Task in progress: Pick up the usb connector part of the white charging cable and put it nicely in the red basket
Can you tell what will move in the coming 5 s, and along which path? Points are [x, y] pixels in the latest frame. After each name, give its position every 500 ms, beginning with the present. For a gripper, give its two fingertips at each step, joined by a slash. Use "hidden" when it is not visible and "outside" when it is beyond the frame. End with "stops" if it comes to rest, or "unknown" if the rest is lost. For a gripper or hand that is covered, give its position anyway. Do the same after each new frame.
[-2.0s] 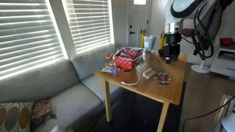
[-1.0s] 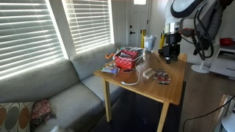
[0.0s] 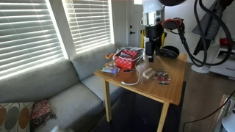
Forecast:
white charging cable: [136, 66] [136, 66] [136, 66] [136, 66] [136, 66] [136, 66] [136, 66] [136, 66] [136, 66] [136, 65] [137, 59]
gripper: [158, 55]/[152, 62] [146, 60]/[139, 68] [145, 61]/[138, 70] [136, 72]/[130, 84] [127, 75]/[122, 87] [124, 78]/[119, 86] [124, 80]/[121, 86] [125, 82]/[123, 85] [126, 82]/[124, 85] [124, 81]/[124, 82] [135, 61]/[134, 62]

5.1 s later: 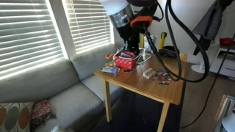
white charging cable: [137, 57] [139, 56] [139, 55] [138, 53] [137, 55] [136, 58] [135, 59] [135, 60] [134, 60] stops
gripper: [138, 53]/[137, 54] [142, 41]/[141, 43] [141, 30]/[140, 32] [136, 24]/[134, 25] [131, 39]/[130, 40] [130, 51]/[129, 52] [131, 55]/[130, 56] [132, 56]/[131, 57] [133, 58]/[132, 59] [134, 53]/[130, 57] [134, 49]/[129, 53]

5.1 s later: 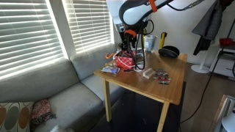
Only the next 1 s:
gripper: [134, 48]/[129, 53] [136, 40]/[127, 47] [138, 34]/[129, 40]

